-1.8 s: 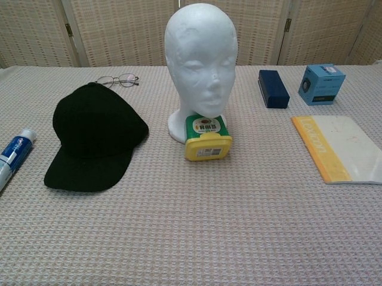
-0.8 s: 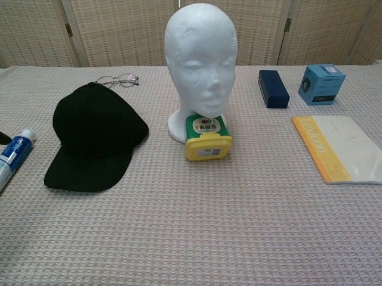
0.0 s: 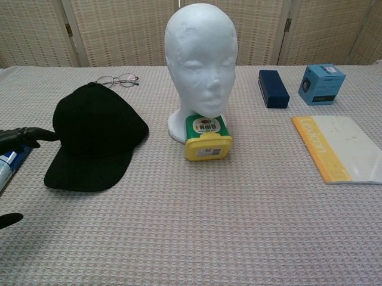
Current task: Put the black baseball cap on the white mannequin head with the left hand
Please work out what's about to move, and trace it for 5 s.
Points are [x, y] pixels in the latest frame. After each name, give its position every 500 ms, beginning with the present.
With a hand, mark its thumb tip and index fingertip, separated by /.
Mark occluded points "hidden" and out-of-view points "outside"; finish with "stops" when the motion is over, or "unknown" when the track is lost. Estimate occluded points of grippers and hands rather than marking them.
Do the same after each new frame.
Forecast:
black baseball cap: [95, 138] [95, 138] [95, 138] [95, 138] [95, 138] [95, 138] [95, 139] [94, 136] [84, 117] [68, 97] [61, 71]
left robot hand: [22, 216]/[61, 138] [54, 206]/[80, 143] [62, 200]/[85, 149] [74, 207]/[95, 162] [82, 205]/[103, 170] [80, 194]/[92, 172] [80, 189]/[88, 173] [69, 182]/[75, 167] [53, 157]/[52, 144] [25, 133]/[16, 121] [14, 99]/[5, 85]

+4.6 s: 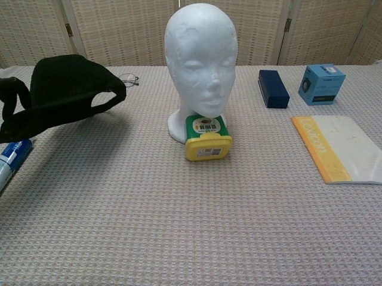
black baseball cap: [65, 94] [60, 65] [57, 37] [66, 12] [87, 1] hidden [166, 0] [196, 0] [207, 8] [204, 23] [203, 30]
left robot hand: [19, 129]/[8, 117] [13, 91]/[4, 77] [9, 53]/[0, 38] [10, 24]/[0, 7] outside outside outside outside [181, 5]/[189, 0] [182, 37]/[197, 24] [168, 64]/[208, 20]

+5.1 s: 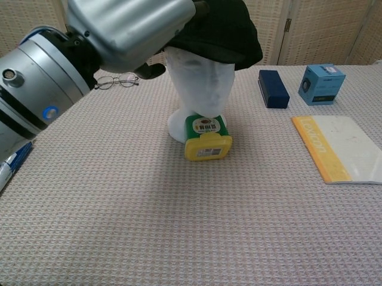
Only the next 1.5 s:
left robot hand: [164, 69]/[210, 18] [135, 79]/[178, 15] [88, 87]/[116, 18] outside

